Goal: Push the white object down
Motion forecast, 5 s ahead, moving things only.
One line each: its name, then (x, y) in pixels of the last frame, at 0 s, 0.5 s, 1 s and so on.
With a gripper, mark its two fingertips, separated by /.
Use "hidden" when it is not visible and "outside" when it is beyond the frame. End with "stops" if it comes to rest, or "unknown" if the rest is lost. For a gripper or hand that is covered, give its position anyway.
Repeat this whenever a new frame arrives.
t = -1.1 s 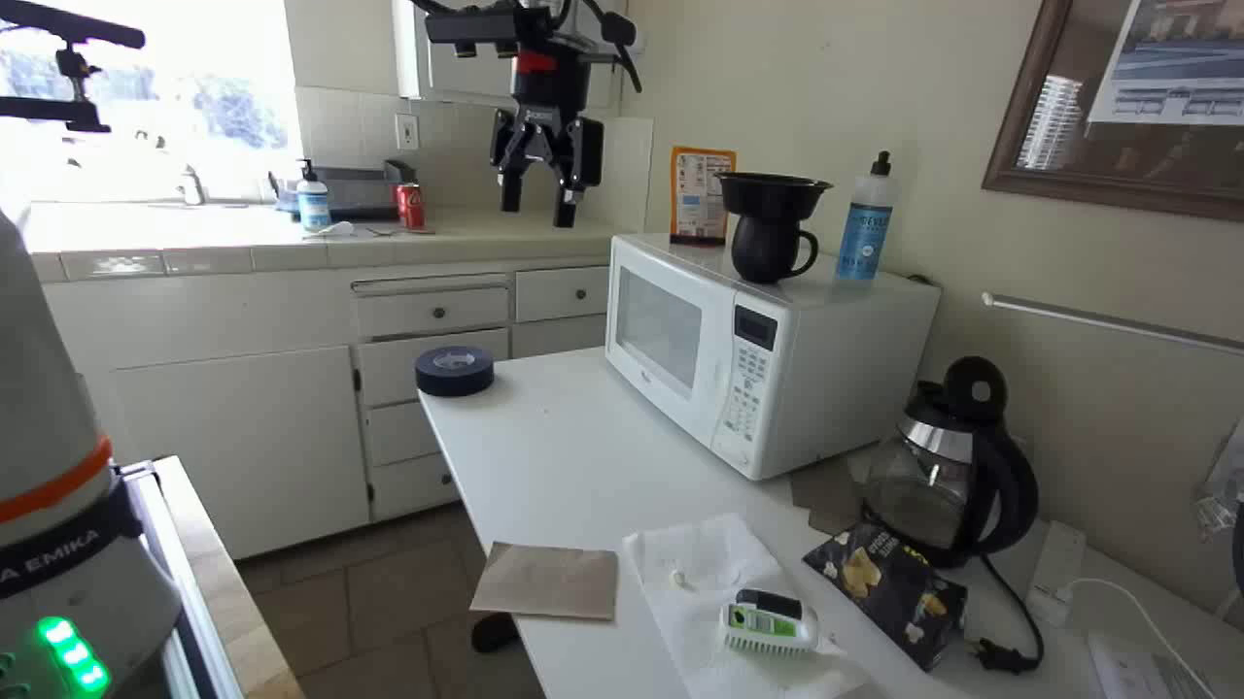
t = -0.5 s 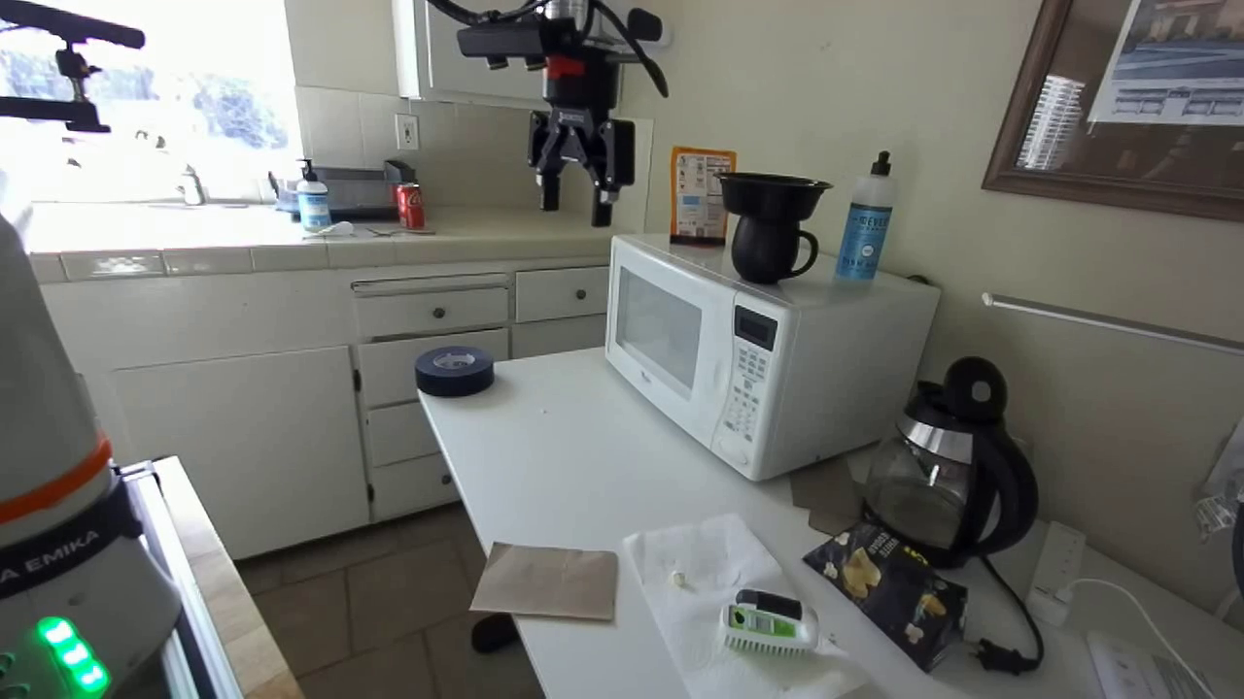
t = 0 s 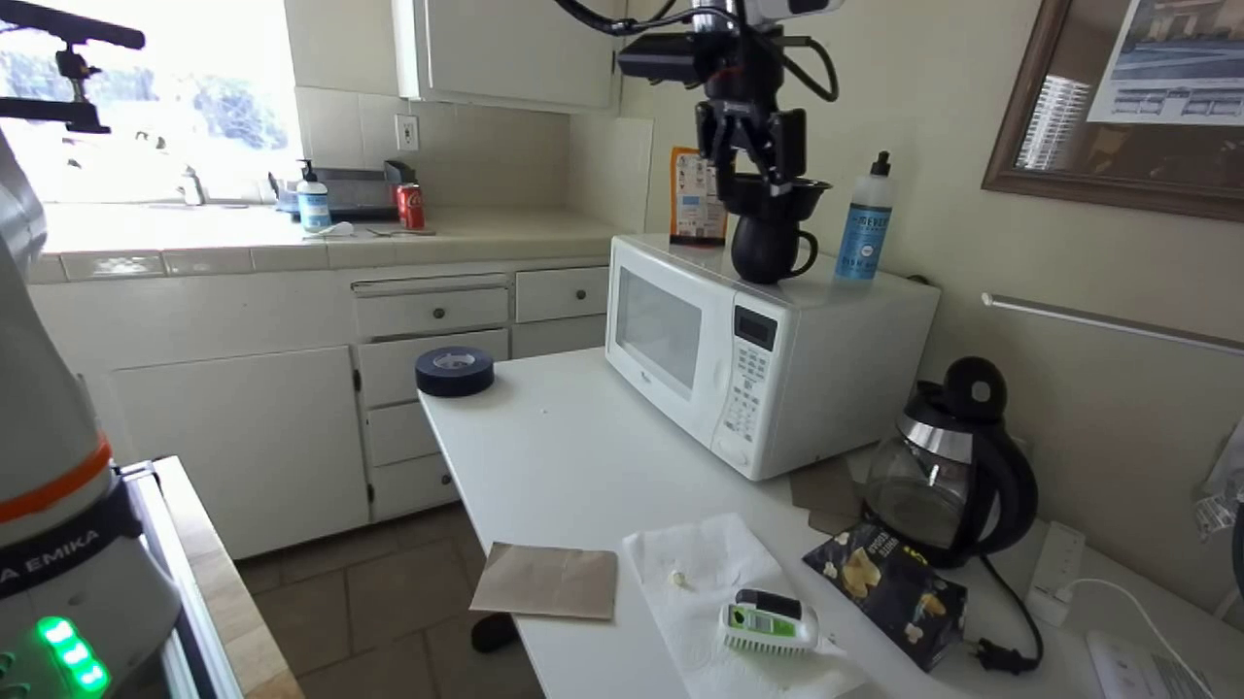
white desk lamp light bar: (1116, 322) (1116, 322) (1116, 322) (1115, 324) (1109, 349) (1106, 377) (1104, 384) (1106, 383) (1109, 389) (1116, 427) (1125, 463)
gripper: (772, 216)/(725, 200) (906, 213)/(888, 206) (991, 238)/(991, 238) (1018, 294)/(1017, 294) (1004, 332)/(1003, 331) (995, 372)/(995, 372) (974, 379)/(974, 378) (977, 377)/(977, 376) (983, 379)/(983, 379) (994, 435)/(994, 435) (1007, 480)/(1007, 480)

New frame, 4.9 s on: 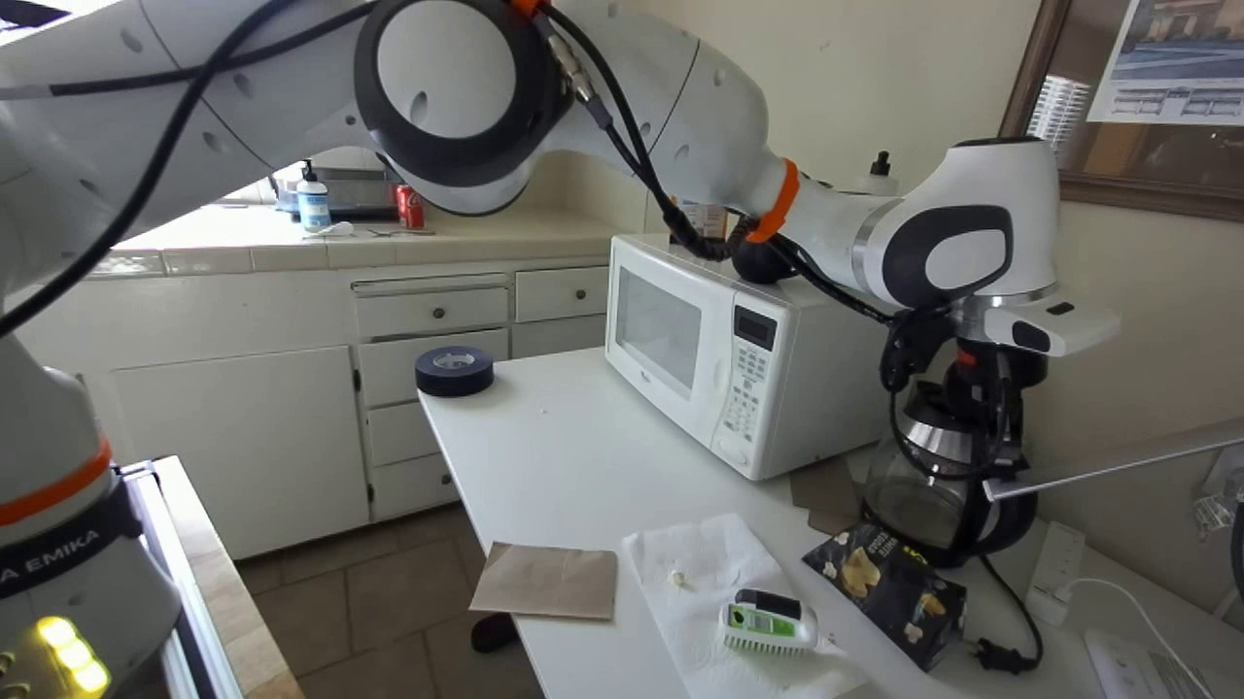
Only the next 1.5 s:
white desk lamp light bar: (1123, 460) (1134, 485) (1143, 501) (1143, 501)
gripper: (1005, 476)/(1005, 476) (1025, 510)/(1025, 509) (1040, 537)/(1040, 536) (1035, 536)/(1035, 535)

